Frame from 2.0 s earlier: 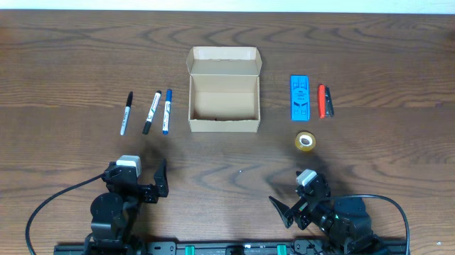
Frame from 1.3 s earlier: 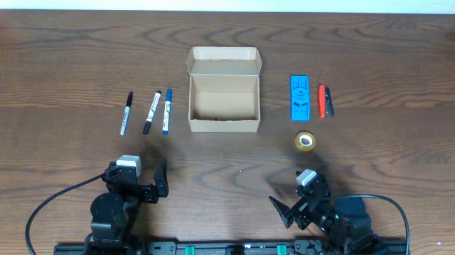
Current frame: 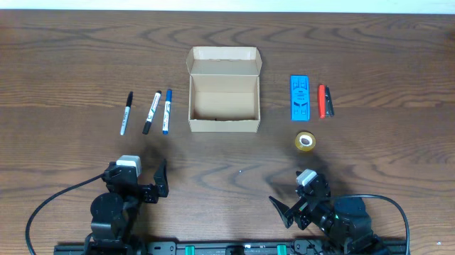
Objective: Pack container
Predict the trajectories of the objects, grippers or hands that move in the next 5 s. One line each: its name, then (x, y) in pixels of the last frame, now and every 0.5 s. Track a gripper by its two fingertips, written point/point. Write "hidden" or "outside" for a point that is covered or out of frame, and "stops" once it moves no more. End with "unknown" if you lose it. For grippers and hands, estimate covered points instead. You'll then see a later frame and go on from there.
robot's right gripper: (271, 199)/(297, 175) (271, 199)/(297, 175) (273, 191)/(299, 178) (274, 177)/(298, 170) (267, 163)/(295, 155) (268, 122)/(302, 119) (282, 102)/(315, 104) (287, 93)/(318, 96) (287, 99)/(312, 101) (287, 99)/(308, 101) (290, 100)/(306, 100)

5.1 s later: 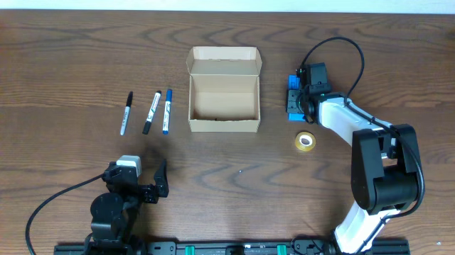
blue whiteboard eraser: (298, 98) (290, 58) (250, 48) (218, 92) (221, 108) stops
robot's right gripper: (290, 99)/(306, 100) (293, 54)/(311, 55) (229, 65)/(246, 53) (214, 108)/(222, 92) (220, 115)/(226, 94) (221, 112)/(228, 91) (275, 79)/(298, 67) (314, 80)/(344, 82) (315, 96)/(343, 100) (315, 101)/(339, 106) (319, 103)/(332, 105)

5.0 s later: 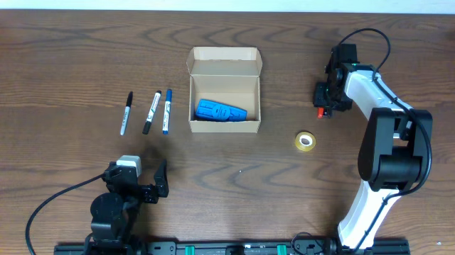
red and black stapler: (324, 101) (324, 101) (306, 79) (274, 42) (227, 57) (217, 88) (217, 94) stops
robot's right gripper: (319, 103)/(332, 105) (320, 103)/(329, 105) (318, 100)/(325, 102) (269, 50)/(277, 48) (215, 69)/(220, 61) (220, 93)/(222, 86) (220, 99)/(220, 92) (218, 99)/(218, 92) (218, 102)/(218, 89) (218, 102)/(219, 87) (248, 80)/(257, 63)

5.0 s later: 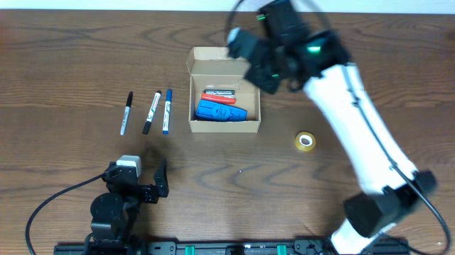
yellow tape roll: (305, 142) (305, 142) (305, 142) (305, 142) (305, 142) (306, 142) (308, 143) (309, 145) (306, 140) (301, 85) (252, 52)
robot's right gripper: (248, 80)/(257, 63) (290, 97)/(323, 78) (281, 116)/(311, 105) (294, 130)/(328, 126) (307, 142)/(337, 144) (307, 143)/(332, 145) (306, 144)/(328, 146) (311, 144)/(321, 144) (314, 143)/(319, 143) (308, 85)/(312, 85) (258, 52)/(262, 51)

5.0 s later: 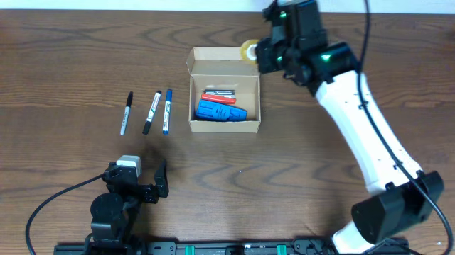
yellow tape roll: (252, 52) (240, 101) (243, 106) (246, 108) (251, 109) (254, 106) (253, 98) (253, 103) (253, 102) (252, 98) (252, 98)
robot's left gripper: (130, 159)/(164, 161) (130, 159)/(164, 161) (130, 159)/(164, 161) (130, 159)/(164, 161) (130, 159)/(164, 161) (129, 159)/(164, 161) (130, 159)/(164, 162) (130, 159)/(164, 161) (130, 159)/(164, 161) (135, 158)/(169, 163) (126, 150)/(162, 153)
robot's right gripper: (258, 52)/(262, 51) (246, 98)/(249, 98) (249, 104)/(252, 103) (248, 106)/(252, 105) (246, 106)/(254, 104) (246, 80)/(251, 78) (287, 74)/(287, 74) (318, 115)/(318, 115) (301, 162)/(340, 146) stops

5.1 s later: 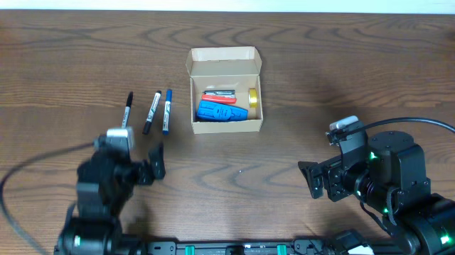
blue-capped marker: (167, 112) (167, 112) (167, 112) (167, 112) (167, 112) (167, 112) (167, 112) (168, 112) (167, 108) (166, 102) (167, 68)
robot's left gripper: (124, 145)/(160, 146) (120, 107)/(157, 104) (124, 84)/(159, 81) (132, 101)/(167, 101) (145, 108)/(174, 109) (150, 111)/(176, 111) (155, 114)/(177, 115) (164, 118)/(179, 119) (168, 118)/(170, 118) (164, 109)/(166, 109) (181, 71)/(182, 71)

